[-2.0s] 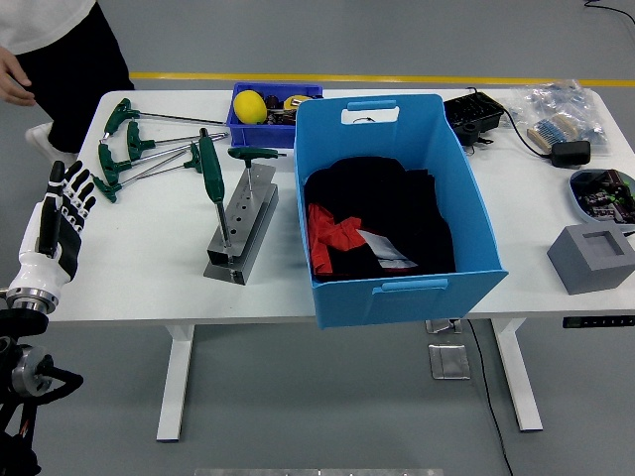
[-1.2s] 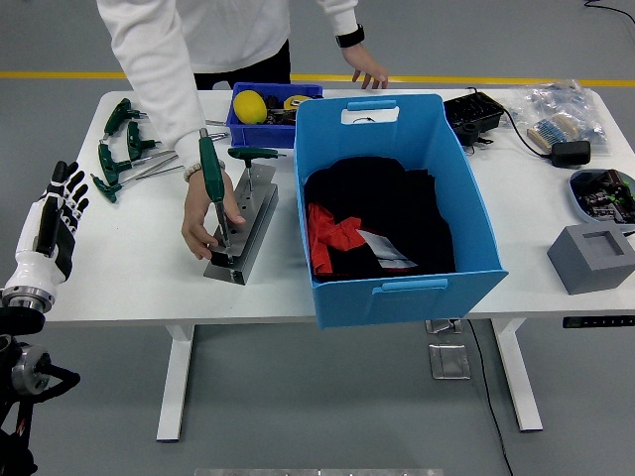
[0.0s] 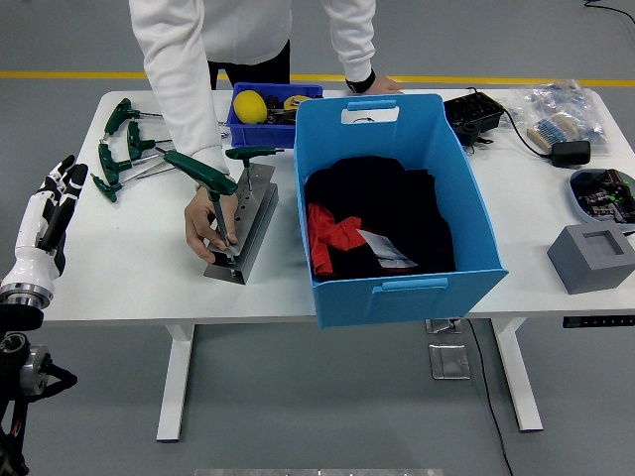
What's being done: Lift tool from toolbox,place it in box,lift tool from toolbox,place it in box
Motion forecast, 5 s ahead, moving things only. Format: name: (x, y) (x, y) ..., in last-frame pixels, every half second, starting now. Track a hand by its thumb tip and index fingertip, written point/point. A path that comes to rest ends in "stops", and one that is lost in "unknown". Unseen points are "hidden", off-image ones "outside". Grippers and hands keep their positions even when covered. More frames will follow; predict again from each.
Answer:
white and black robot hand: (83, 166)/(72, 157) (136, 171)/(81, 99) (198, 210)/(207, 111) (217, 217)/(236, 136) (226, 219)/(236, 161) (233, 219)/(227, 173) (236, 222)/(224, 176) (239, 221)/(226, 176) (239, 217)/(225, 174) (242, 210)/(225, 169) (244, 201)/(226, 162)

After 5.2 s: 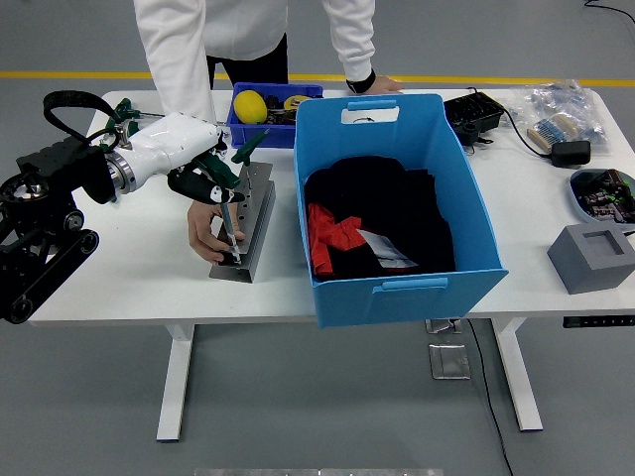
large green T-handle hex key: (216, 188) (218, 183) (219, 168) (221, 148) (240, 116) (317, 94) (376, 150) (395, 186) (363, 196) (324, 206) (322, 206)
white and black robot hand: (244, 197)/(227, 159) (244, 189)/(228, 151) (245, 170)/(228, 127) (246, 146)/(229, 100) (267, 115)/(248, 69) (345, 92)/(320, 41) (398, 150)/(387, 101) (408, 187)/(411, 145) (403, 187)/(409, 152) (429, 176)/(434, 138) (433, 169)/(437, 128)
human hand on the left: (243, 237)/(230, 249) (236, 225)/(222, 248) (246, 201)/(235, 219) (258, 182)/(249, 191) (259, 187)/(251, 191) stops
human hand on the right: (357, 95)/(389, 98) (357, 95)/(389, 98) (357, 95)/(389, 98) (357, 95)/(389, 98) (357, 95)/(389, 98) (357, 95)/(389, 98) (357, 95)/(389, 98) (357, 95)/(389, 98) (357, 95)/(389, 98) (357, 95)/(389, 98) (377, 81)/(405, 82)

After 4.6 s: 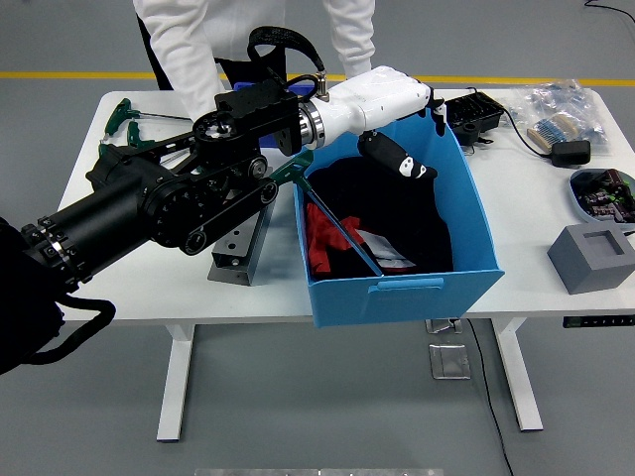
large green T-handle hex key: (322, 206) (322, 206) (321, 206) (338, 191) (367, 201) (391, 209) stops
white and black robot hand: (437, 174)/(440, 134) (433, 168)/(437, 126) (406, 140)/(409, 97) (335, 131)/(335, 91) (303, 159)/(305, 121) (278, 186)/(284, 148) (272, 179)/(276, 136) (257, 154)/(246, 118) (236, 143)/(221, 135) (226, 134)/(237, 159) (215, 140)/(240, 167)
human hand on the right: (357, 95)/(389, 98) (382, 77)/(409, 77) (341, 191)/(341, 215) (342, 197)/(340, 207) (405, 102)/(408, 120) (435, 39)/(446, 58) (359, 94)/(384, 95) (353, 95)/(381, 97) stops

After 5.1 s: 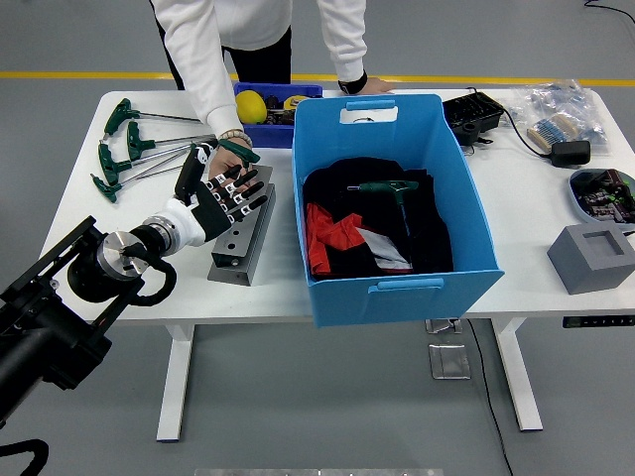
small green T-handle hex key: (242, 164) (242, 164) (242, 164) (243, 164) (244, 163) (240, 159) (246, 151) (257, 136) (283, 88) (356, 103) (365, 153)
white and black robot hand: (213, 142)/(240, 168) (218, 145)/(244, 173) (220, 141)/(245, 169) (219, 135)/(245, 165) (222, 129)/(245, 160) (218, 122)/(240, 153) (220, 114)/(244, 145) (229, 96)/(256, 129) (251, 42)/(286, 74) (338, 57)/(364, 88) (378, 124)/(376, 143)
human hand on the left: (257, 187)/(250, 192) (257, 187)/(250, 192) (257, 187)/(250, 192) (257, 187)/(250, 192) (256, 186)/(249, 192) (250, 174)/(238, 184) (222, 141)/(209, 153) (129, 50)/(121, 59) (211, 48)/(203, 59) outside outside
human hand on the right: (353, 95)/(381, 97) (353, 95)/(381, 97) (353, 95)/(381, 97) (353, 95)/(381, 97) (353, 95)/(381, 97) (353, 95)/(381, 97) (353, 95)/(381, 97) (336, 89)/(362, 91) (251, 56)/(266, 63) (124, 46)/(137, 58) outside

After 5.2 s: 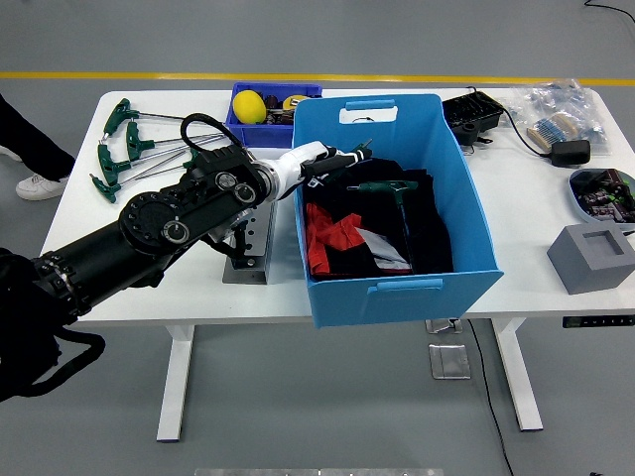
small green T-handle hex key: (343, 171) (365, 202) (370, 249) stops
white and black robot hand: (370, 153)/(355, 164) (407, 205)/(383, 176) (399, 211)/(393, 152) (403, 187)/(405, 107) (344, 186)/(343, 113) (256, 193)/(247, 151) (199, 172)/(182, 155) (136, 153)/(122, 179) (136, 154)/(124, 181) (136, 151)/(124, 180) (130, 144)/(120, 176)

